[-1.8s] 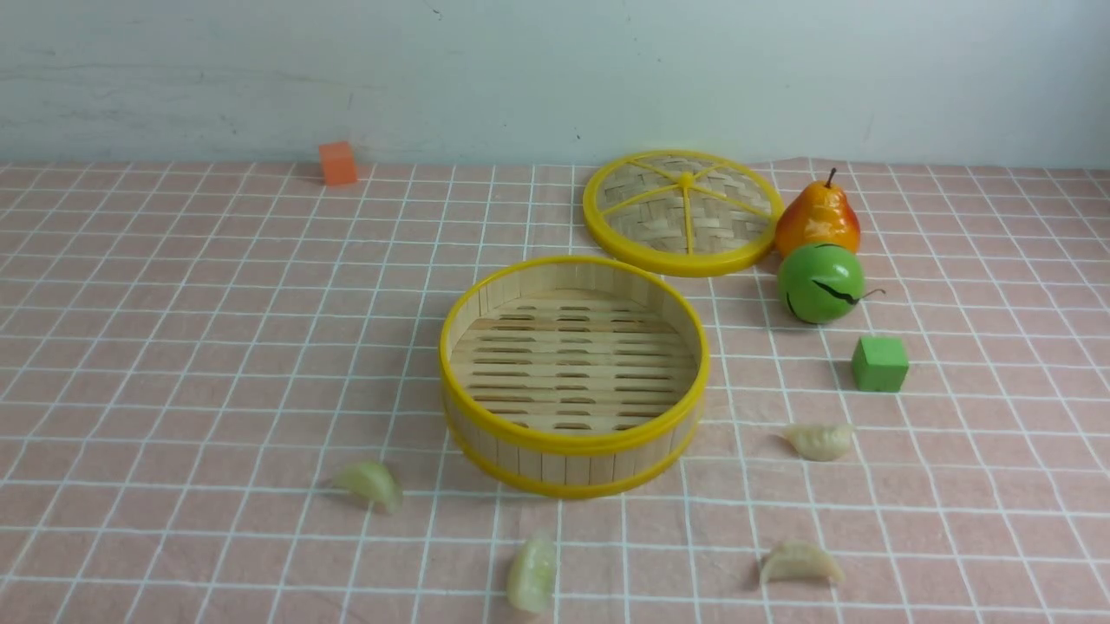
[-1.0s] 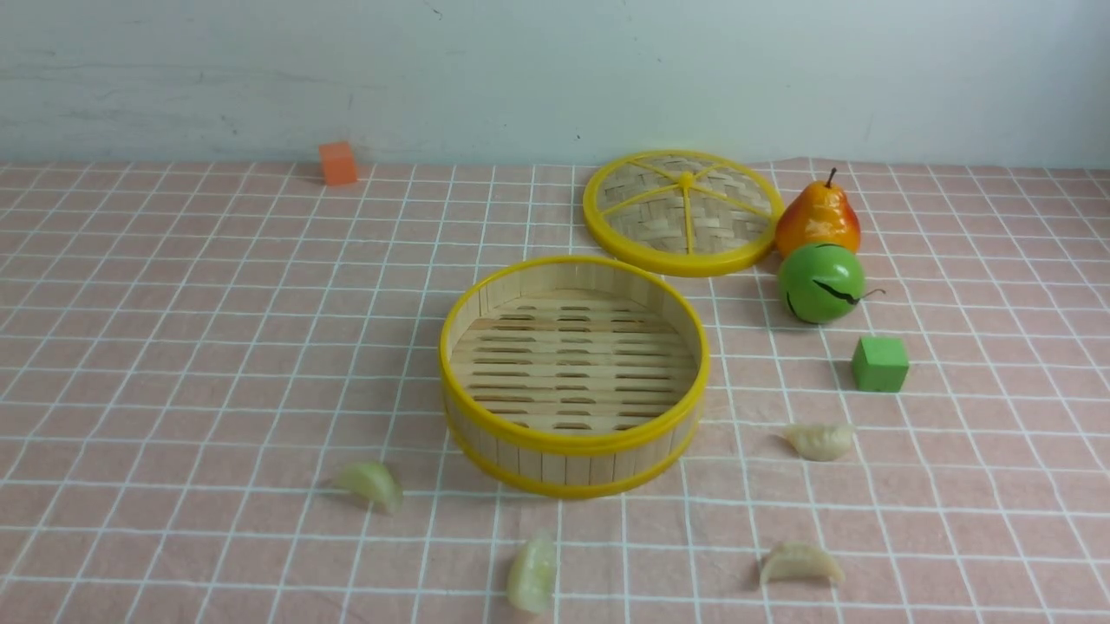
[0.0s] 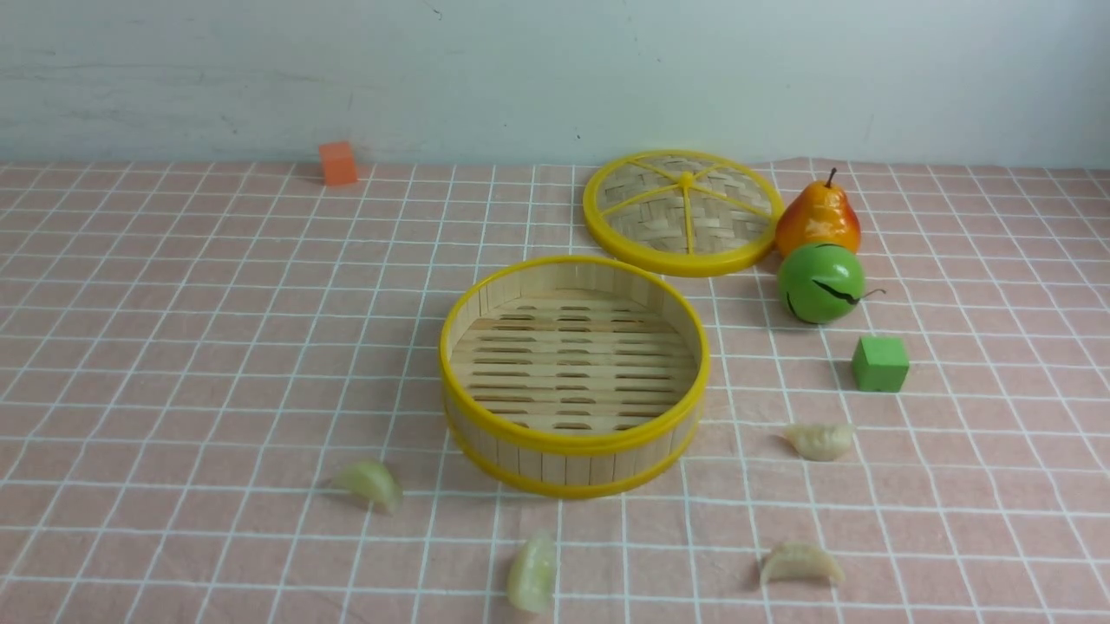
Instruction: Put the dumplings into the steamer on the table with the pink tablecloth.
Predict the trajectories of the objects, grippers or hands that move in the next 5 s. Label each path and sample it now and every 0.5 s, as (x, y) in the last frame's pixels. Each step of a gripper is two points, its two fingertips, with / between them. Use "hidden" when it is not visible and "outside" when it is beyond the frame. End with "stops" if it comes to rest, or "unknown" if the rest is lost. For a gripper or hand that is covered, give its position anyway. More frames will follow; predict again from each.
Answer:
pale green dumpling: (366, 484) (366, 484) (366, 484) (366, 484) (372, 481) (381, 479) (418, 396) (549, 304) (543, 339) (541, 354) hidden
robot's left gripper: outside outside outside (127, 574)/(133, 574) (306, 500)/(378, 467) (368, 486)/(412, 460) (391, 373)/(425, 367) (548, 312)/(578, 313) (523, 334)/(571, 341) (472, 298)/(545, 314) (513, 557)/(577, 581)
robot's right gripper: outside outside outside (1008, 563)/(1009, 562) (929, 615)/(930, 613) (945, 612)/(946, 610) (939, 603)/(942, 600) outside outside outside/(979, 617) (1089, 617)/(1097, 605)

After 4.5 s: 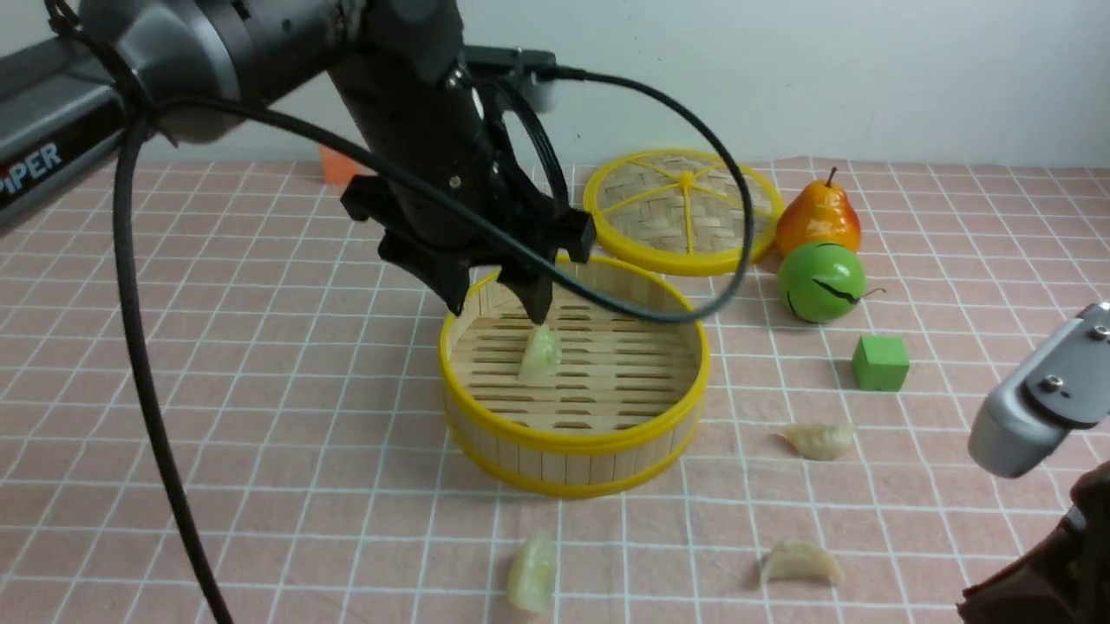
pale green dumpling: (532, 574) (532, 574) (524, 581) (558, 462) (593, 343) (603, 352) (607, 355) (607, 355) (607, 355) (607, 355) hidden
cream dumpling: (800, 563) (800, 563) (800, 563) (800, 563) (800, 563) (800, 563) (800, 563) (775, 529) (735, 471) (695, 414) (606, 404)
robot's left gripper: (472, 298)/(545, 314) (513, 557)/(577, 581) (514, 583)/(554, 599) (586, 293)/(628, 304) (582, 343)/(620, 353) (561, 243)/(611, 254) (348, 94)/(348, 94) (152, 558)/(152, 558) outside outside outside
robot's right gripper: outside/(979, 617) (1089, 617)/(1097, 605) outside outside outside outside (949, 520)/(950, 519) (796, 586)/(815, 498) (783, 596)/(791, 537) (731, 470)/(744, 445) (580, 386)/(600, 370)

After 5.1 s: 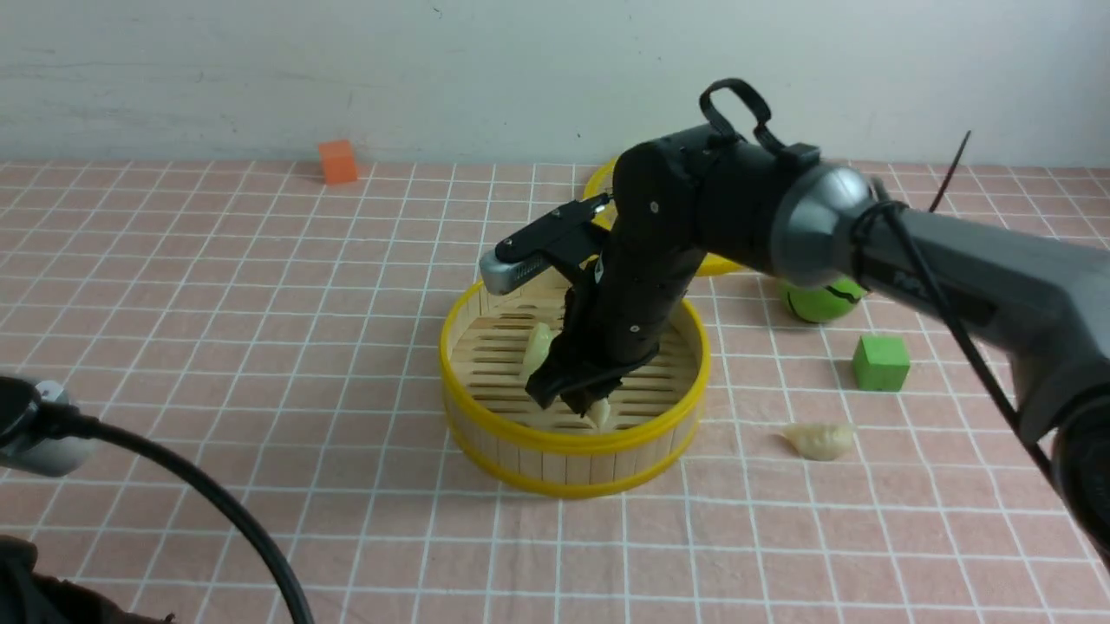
cream dumpling: (586, 404) (553, 409) stops
cream dumpling: (819, 440) (819, 440) (821, 441) (824, 442) (794, 402) (698, 369) (627, 408) stops
robot's left gripper: outside outside outside outside outside (197, 611)/(201, 612) (186, 601)/(192, 603) outside outside stops
robot's right gripper: (571, 402)/(590, 387) (551, 401)/(589, 368) (747, 318)/(790, 286) (793, 461)/(815, 423) (818, 444)/(830, 427) (606, 360)/(621, 342) (602, 417)/(624, 391) (634, 344)/(665, 316) (799, 353)/(799, 353) (1091, 340)/(1092, 338) outside

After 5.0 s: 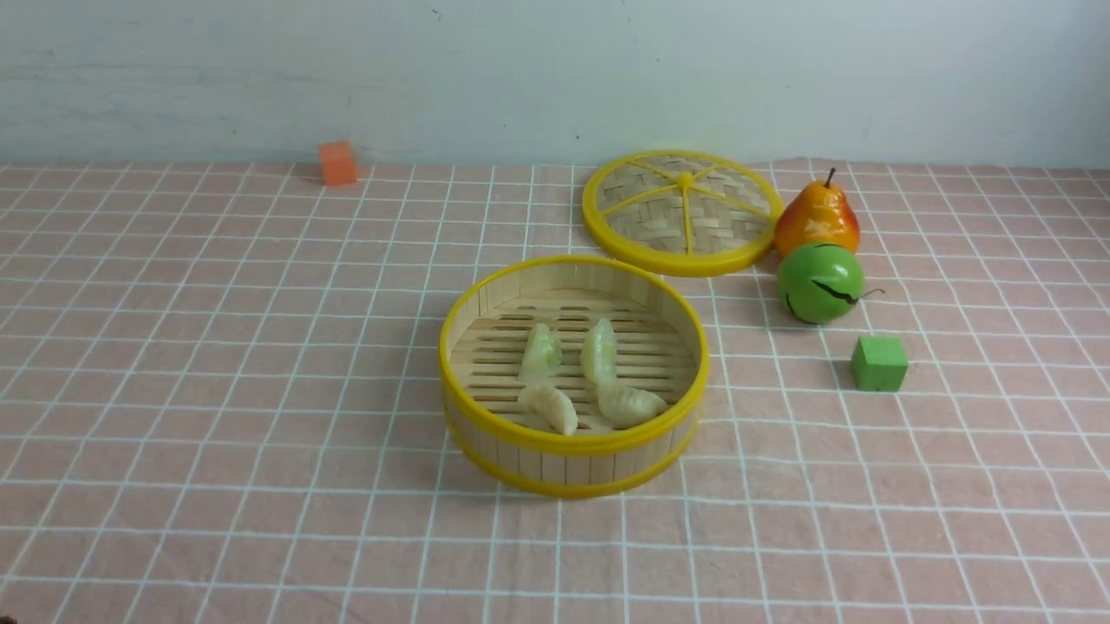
robot's left gripper: outside outside outside outside outside (26, 565)/(26, 565) outside outside stops

